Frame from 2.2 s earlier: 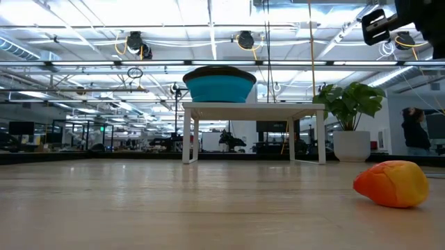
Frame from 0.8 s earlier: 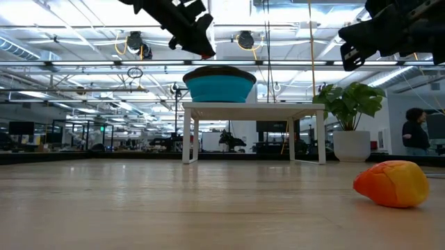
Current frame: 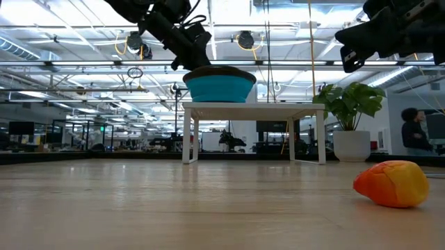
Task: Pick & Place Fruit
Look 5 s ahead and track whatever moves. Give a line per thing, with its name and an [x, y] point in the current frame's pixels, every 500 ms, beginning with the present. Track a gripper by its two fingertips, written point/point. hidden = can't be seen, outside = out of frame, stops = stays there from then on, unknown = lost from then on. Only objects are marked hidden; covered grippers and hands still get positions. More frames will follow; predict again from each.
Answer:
robot's left gripper: [212, 74]/[215, 72] [213, 80]/[217, 78] [209, 76]/[216, 72] [214, 36]/[218, 30] outside outside outside outside [103, 19]/[103, 18] [90, 24]/[90, 24] [93, 41]/[93, 40]
robot's right gripper: [336, 36]/[336, 36] [335, 36]/[335, 36] [335, 35]/[335, 35] [351, 19]/[351, 19] [378, 5]/[378, 5] outside outside outside outside outside/[328, 7] [409, 67]/[335, 88]

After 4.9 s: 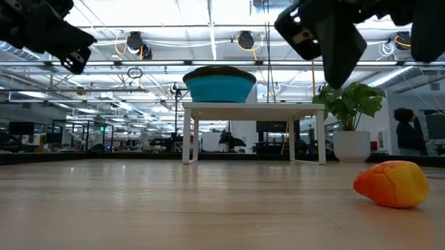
red and yellow mango: [391, 184] [391, 184] [391, 184] [391, 184] [389, 183] [380, 182] [357, 138] [272, 44] hidden hidden hidden
robot's left gripper: [93, 39]/[93, 39] [94, 56]/[92, 54] [94, 57]/[92, 55] [95, 57]/[93, 55] [95, 58]/[94, 56] [100, 61]/[99, 60] [103, 50]/[102, 49] [103, 51]/[102, 50] [102, 55]/[101, 54] stops
robot's right gripper: [406, 56]/[333, 80] [418, 99]/[342, 111] [416, 151]/[347, 153] [414, 175]/[344, 173] [408, 209]/[336, 200] [401, 210]/[342, 203] [377, 169]/[335, 172] [269, 28]/[250, 53] outside outside outside

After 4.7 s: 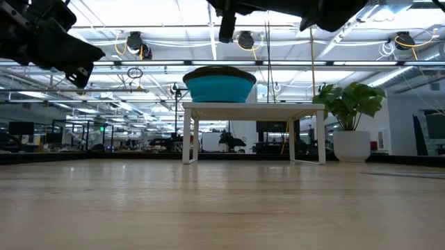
red and yellow mango: hidden hidden hidden hidden [231, 23] [238, 47] hidden hidden hidden hidden hidden
robot's right gripper: outside outside outside outside [220, 17]/[224, 20] [231, 51]/[235, 51] [235, 72]/[238, 71] [233, 71]/[236, 70] [233, 71]/[237, 70] [245, 34]/[247, 37] [286, 26]/[285, 27]

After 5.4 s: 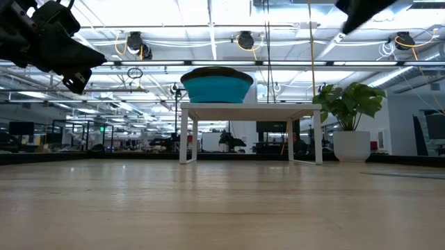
knife with cream handle: [439, 176] [439, 176] [439, 176] [439, 176] [439, 176] [439, 176] [439, 176] [439, 176] [441, 176] [432, 153] [374, 79]
robot's right gripper: [340, 34]/[340, 34] [428, 43]/[428, 43] outside outside outside outside outside outside outside outside [383, 66]/[384, 74]

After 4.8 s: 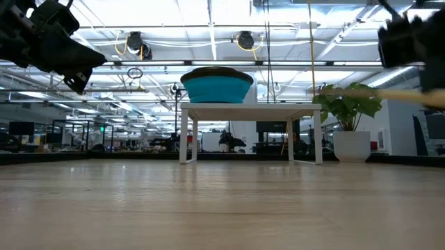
knife with cream handle: [393, 94] [345, 55] [312, 32] [303, 37] [294, 58] [287, 82] [285, 95] [287, 100] [288, 101] [291, 100] [291, 99]
robot's right gripper: [433, 104]/[434, 110] [340, 30]/[340, 37] [305, 28]/[306, 33] [307, 34]/[309, 37] [290, 57]/[293, 59] [284, 84]/[288, 86] [277, 95]/[280, 97] [281, 101]/[285, 102] [281, 101]/[285, 103] [282, 102]/[287, 104] [284, 102]/[289, 105]

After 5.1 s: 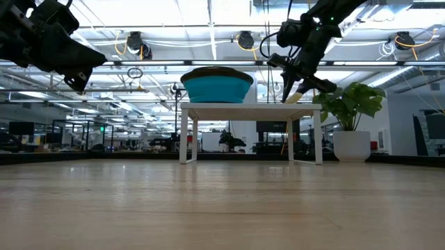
knife with cream handle: [291, 99] [289, 99] [285, 101] [281, 100] [281, 100] [282, 101] [281, 102] [276, 101] [271, 101] stops
robot's right gripper: [284, 102]/[289, 105] [281, 102]/[286, 104] [277, 108]/[282, 111] [275, 105]/[280, 108] [269, 101]/[274, 105] [272, 104]/[278, 107] [268, 101]/[278, 108] [266, 99]/[274, 106] [263, 97]/[272, 104] [273, 85]/[281, 91] [305, 47]/[306, 49]

